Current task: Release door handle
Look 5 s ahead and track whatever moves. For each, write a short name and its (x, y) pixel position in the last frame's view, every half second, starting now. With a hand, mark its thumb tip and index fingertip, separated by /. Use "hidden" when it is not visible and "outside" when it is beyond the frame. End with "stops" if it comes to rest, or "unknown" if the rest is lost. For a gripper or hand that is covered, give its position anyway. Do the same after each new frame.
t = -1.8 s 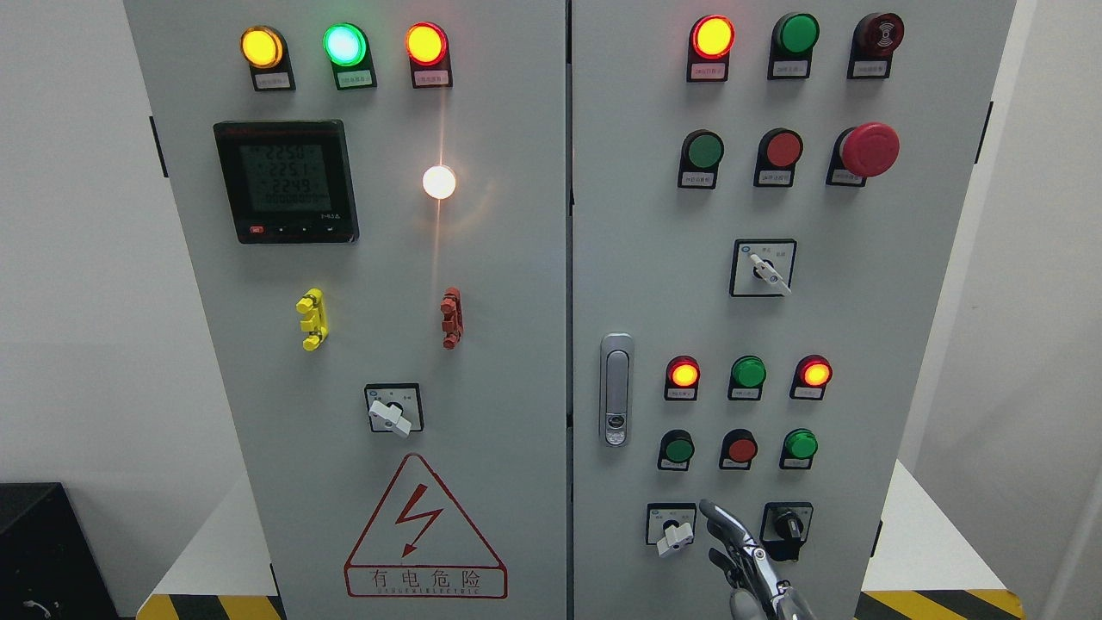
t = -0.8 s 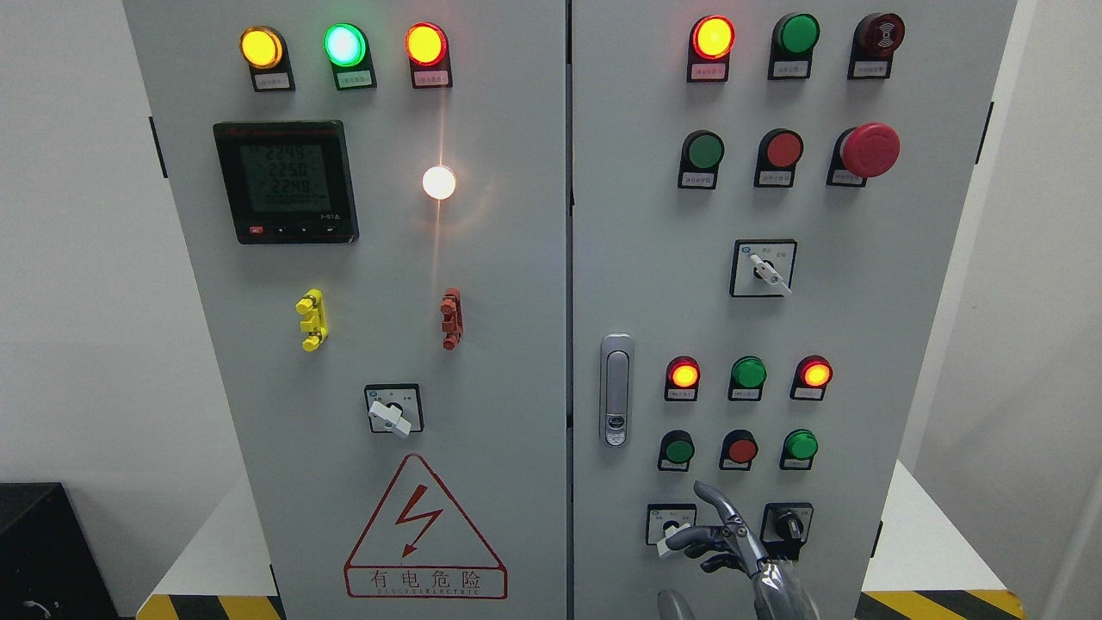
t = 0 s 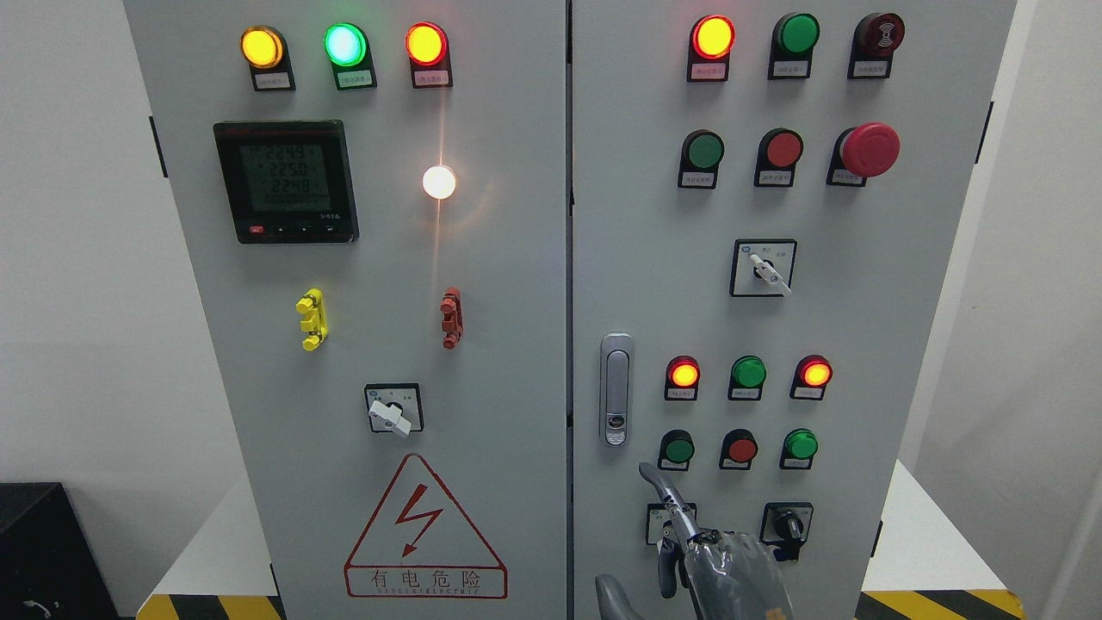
right robot hand: (604, 579)/(642, 465) (589, 551)/(625, 442) (583, 536)/(616, 431) (581, 526)/(613, 423) stops

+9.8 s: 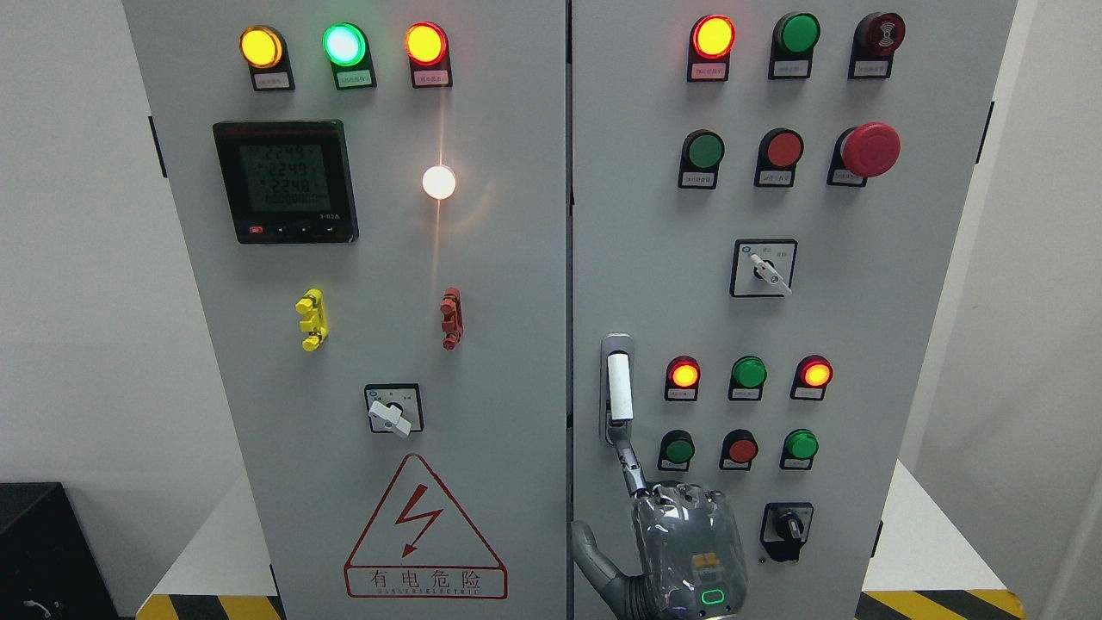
right robot hand: (577, 524)/(613, 429) (583, 529)/(619, 474) (589, 542)/(628, 526) (595, 572)/(653, 589) (600, 548)/(667, 575) (596, 504)/(663, 529) (592, 461)/(658, 484) (586, 436)/(649, 459) (580, 426)/(643, 448) (581, 419)/(644, 442) (582, 415)/(642, 439)

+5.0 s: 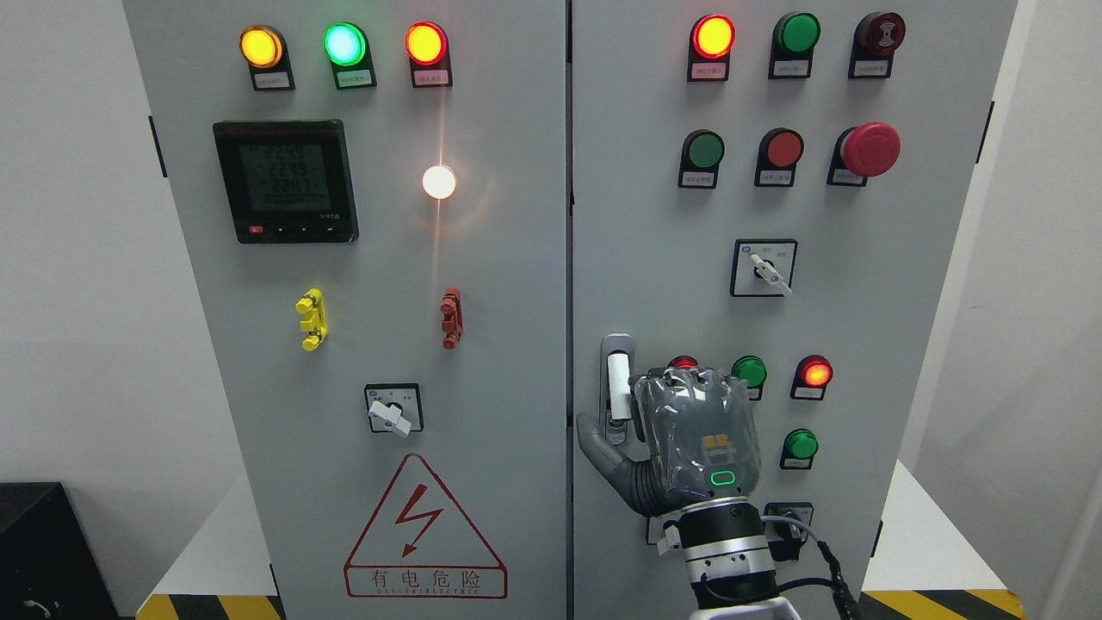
right robot hand: (582, 415)/(642, 439) (585, 413)/(644, 437) (594, 412)/(647, 439) (599, 412)/(651, 443) (602, 414)/(654, 445) (603, 414)/(655, 445) (604, 412)/(656, 443) (608, 410)/(658, 441) (610, 410)/(660, 441) stops

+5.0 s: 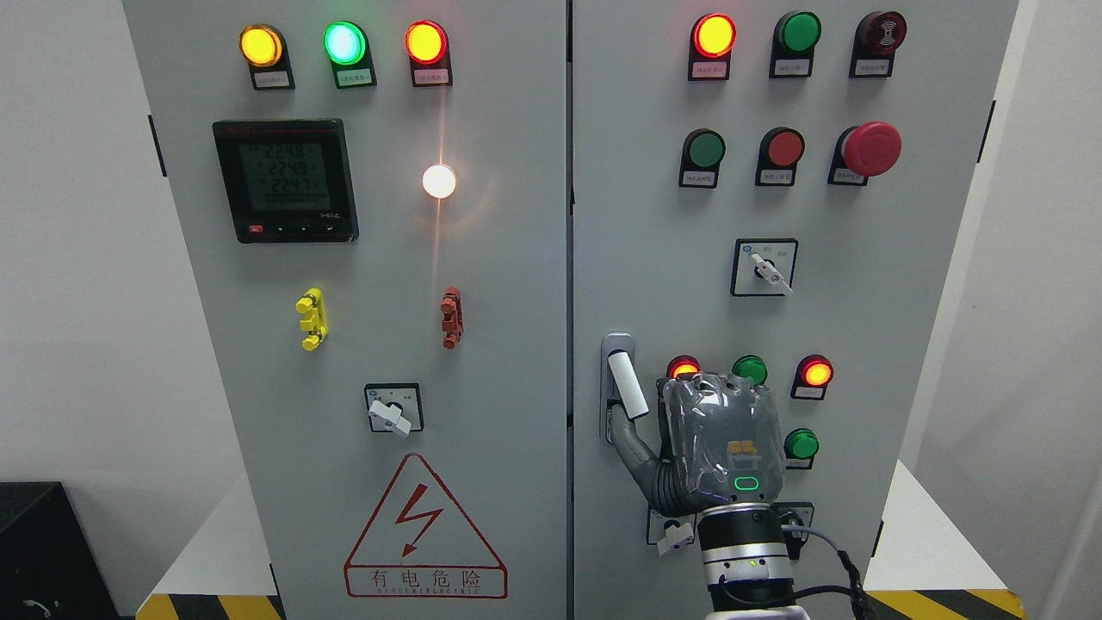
right robot hand: (616, 406)/(666, 439) (621, 406)/(670, 438) (625, 406)/(673, 437) (627, 406)/(675, 437) (632, 405)/(678, 436) (637, 403)/(682, 435) (642, 401)/(685, 434) (644, 400)/(687, 434) (646, 398)/(689, 432) stops

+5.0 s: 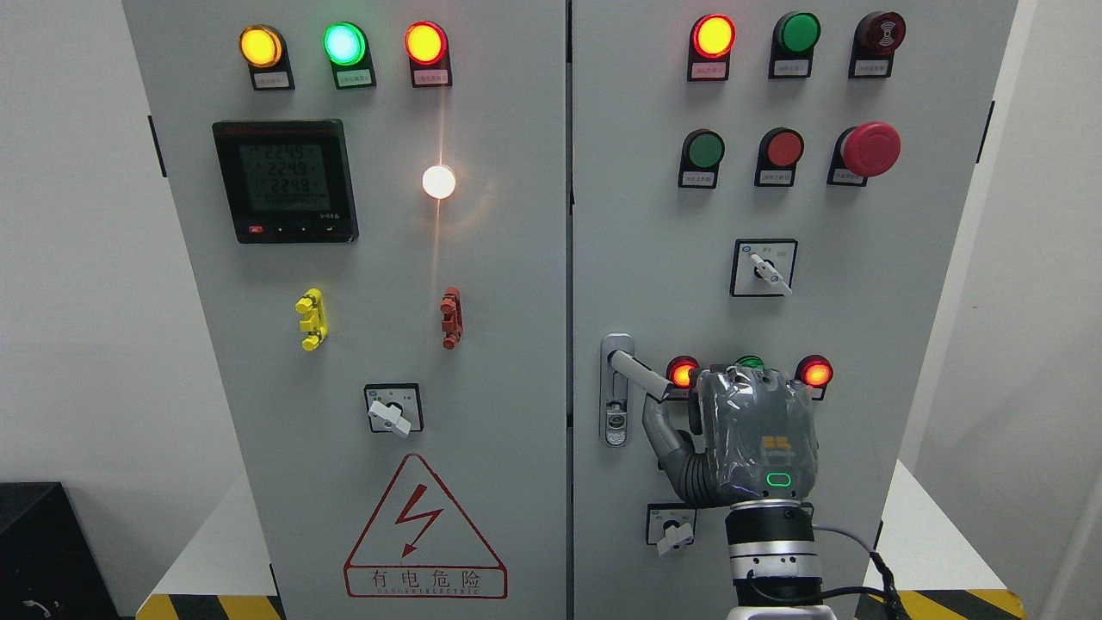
right robot hand: (651, 396)/(696, 431) (653, 394)/(697, 431) (654, 393)/(697, 429) (655, 391)/(698, 428) (656, 388)/(699, 427) (656, 387)/(699, 426) (656, 386)/(699, 425) (656, 384)/(699, 424) (654, 390)/(698, 428) (649, 411)/(695, 439) (643, 431)/(691, 451)

